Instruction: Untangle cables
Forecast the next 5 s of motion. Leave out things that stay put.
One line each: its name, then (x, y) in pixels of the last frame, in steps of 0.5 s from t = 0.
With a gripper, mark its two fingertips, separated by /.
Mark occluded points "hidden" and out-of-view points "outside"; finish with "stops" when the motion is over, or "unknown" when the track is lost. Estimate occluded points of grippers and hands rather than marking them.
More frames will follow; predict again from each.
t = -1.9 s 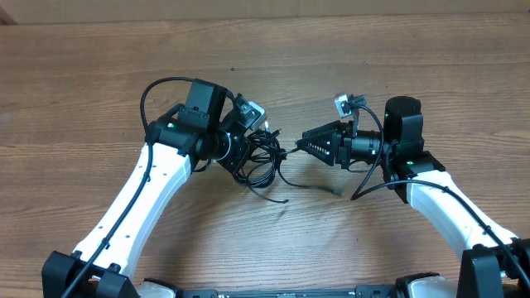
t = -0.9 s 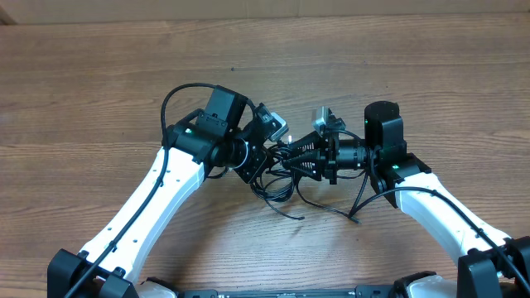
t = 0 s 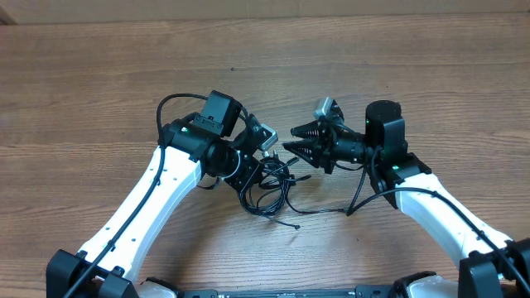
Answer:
tangled black cable bundle: (270, 188) (264, 186) (265, 191) (266, 192) (265, 190) (266, 190) (263, 188) (256, 191) (256, 189) (256, 187) (257, 184)
robot's left gripper: (260, 179)/(261, 179) (253, 179)/(253, 179) (256, 184)/(256, 184) (257, 183)/(258, 183) (257, 181)/(257, 182) (253, 180)/(253, 180) (249, 180)/(250, 180) (246, 184)/(247, 184) (246, 184)/(247, 184) (251, 172)/(251, 172) (251, 167)/(251, 167)
robot's right gripper: (287, 144)/(291, 132) (285, 160)/(288, 143) (276, 180)/(278, 164) (275, 186)/(276, 176) (275, 177)/(275, 177) (272, 167)/(272, 167) (285, 148)/(285, 148) (303, 119)/(303, 119) (302, 132)/(303, 130) (314, 158)/(315, 157) (315, 163)/(327, 155)

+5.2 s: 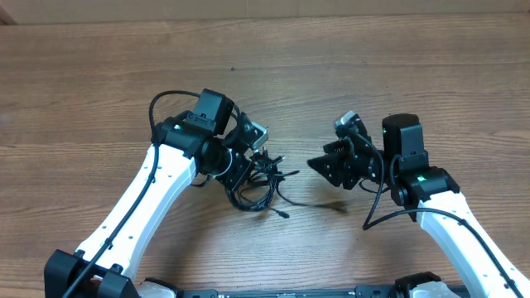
tangled black cable bundle: (258, 183) (259, 195) (264, 197) (269, 200) (268, 201) (270, 199) (271, 200) (268, 201) (267, 204) (267, 203) (271, 199)
robot's left gripper: (248, 176)/(248, 176) (251, 187)/(252, 188) (253, 186)/(253, 186) (269, 194)/(269, 194) (260, 190)/(260, 190) (266, 190)/(266, 191) (270, 190)/(270, 190) (265, 188)/(266, 189) (258, 192)/(259, 192) stops
robot's right gripper: (310, 164)/(323, 149) (289, 202)/(290, 180) (283, 210)/(282, 191) (283, 209)/(282, 191) (283, 204)/(283, 187) (285, 200)/(286, 183) (287, 194)/(287, 193) (284, 193)/(284, 193) (283, 181)/(283, 181) (303, 165)/(303, 165) (323, 157)/(323, 157)

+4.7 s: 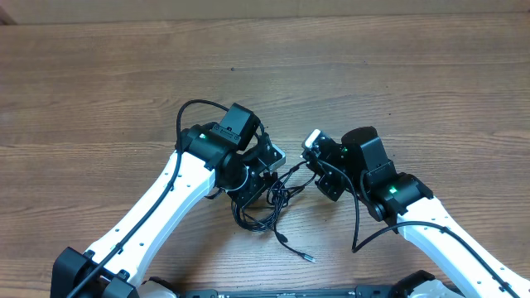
tangled black cable bundle: (267, 203) (274, 196) (283, 190) (290, 183) (293, 175) (275, 172) (247, 170) (258, 180) (278, 190) (278, 178) (282, 183)
robot's left gripper: (256, 195)/(256, 195) (258, 195)/(258, 195) (263, 201)/(263, 201) (272, 200)/(272, 200) (273, 184)/(273, 184) (258, 170)/(258, 170) (221, 170)/(221, 170) (245, 181)/(246, 181) (258, 185)/(258, 185) (259, 179)/(259, 179) (267, 184)/(267, 184)
robot's right gripper: (312, 164)/(312, 164) (330, 150)/(330, 150) (339, 134)/(339, 134) (348, 132)/(349, 132) (364, 142)/(364, 142) (362, 143)/(362, 143) (424, 141)/(424, 141) (385, 133)/(401, 137) (345, 150)/(355, 143) (333, 160)/(338, 147) (327, 168)/(329, 154)

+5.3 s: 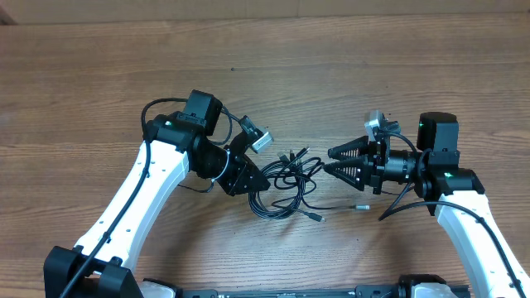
tangled black cable bundle: (285, 186) (295, 192) (296, 191) (298, 191) (306, 189) (306, 182) (304, 181) (304, 180) (306, 180) stops
robot's left gripper: (268, 185)/(268, 186) (279, 192)/(279, 192) (279, 191)/(279, 191) (286, 193)/(286, 194) (293, 187)/(293, 187) (293, 180)/(294, 180) (291, 178)/(291, 178) (293, 178)/(293, 178) stops
robot's right gripper: (327, 167)/(329, 154) (326, 167)/(328, 153) (326, 167)/(328, 153) (326, 167)/(329, 153) (326, 169)/(330, 157) (327, 170)/(330, 164) (329, 167)/(329, 167) (328, 169)/(331, 164) (330, 164)/(330, 164) (328, 162)/(332, 155) (330, 156)/(330, 156)

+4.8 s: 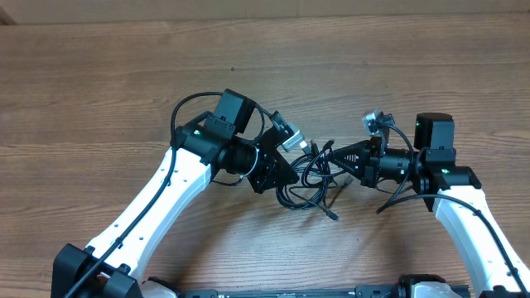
tangled black cable bundle: (309, 180) (310, 179) (311, 177) (312, 175) (315, 173) (319, 173) (321, 185) stops
robot's left gripper: (297, 179)/(297, 179) (298, 178)/(298, 178) (300, 176)/(300, 176) (300, 176)/(300, 176) (300, 175)/(300, 175) (301, 177)/(301, 177) (306, 186)/(306, 186) (303, 184)/(303, 184) (303, 183)/(303, 183) stops
robot's right gripper: (330, 156)/(330, 156) (328, 158)/(332, 152) (330, 153)/(330, 153) (331, 140)/(331, 140) (330, 127)/(330, 127) (334, 121)/(334, 121) (339, 112)/(339, 112) (343, 103)/(343, 103) (367, 116)/(371, 103) (354, 150)/(357, 136) (327, 171)/(331, 152)

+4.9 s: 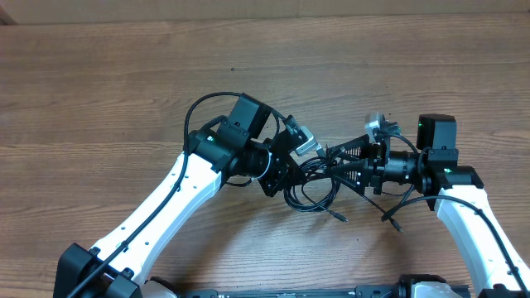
robot's right gripper: (328, 171)/(331, 152) (328, 167)/(330, 155) (328, 161)/(329, 154) (328, 157)/(328, 157) (328, 149)/(328, 149) (331, 132)/(331, 132) (333, 125)/(333, 125) (373, 115)/(375, 107) (372, 137)/(373, 134) (353, 158)/(355, 155) (347, 162)/(349, 159)

